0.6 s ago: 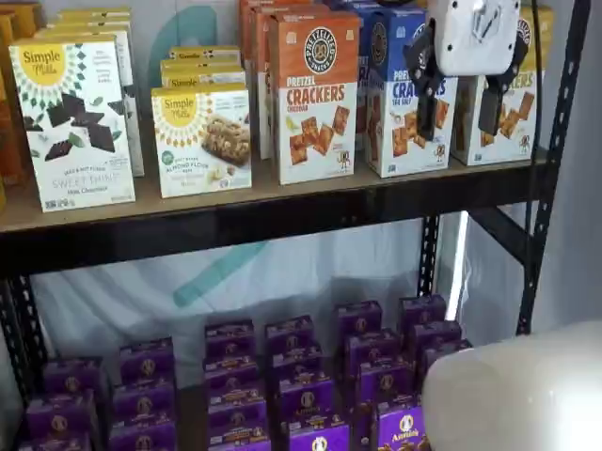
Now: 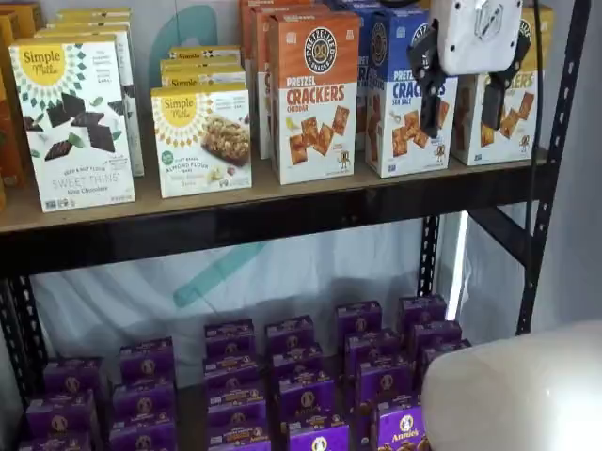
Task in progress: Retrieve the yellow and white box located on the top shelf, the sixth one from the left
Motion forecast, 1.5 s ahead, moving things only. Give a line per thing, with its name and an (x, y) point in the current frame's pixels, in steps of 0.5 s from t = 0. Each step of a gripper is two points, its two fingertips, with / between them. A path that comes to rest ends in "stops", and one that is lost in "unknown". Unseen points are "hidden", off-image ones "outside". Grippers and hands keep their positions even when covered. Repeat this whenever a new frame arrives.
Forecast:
black two-finger gripper: (432, 134)/(494, 129) (455, 115)/(513, 100) (475, 94)/(529, 76) (488, 81)/(542, 62)

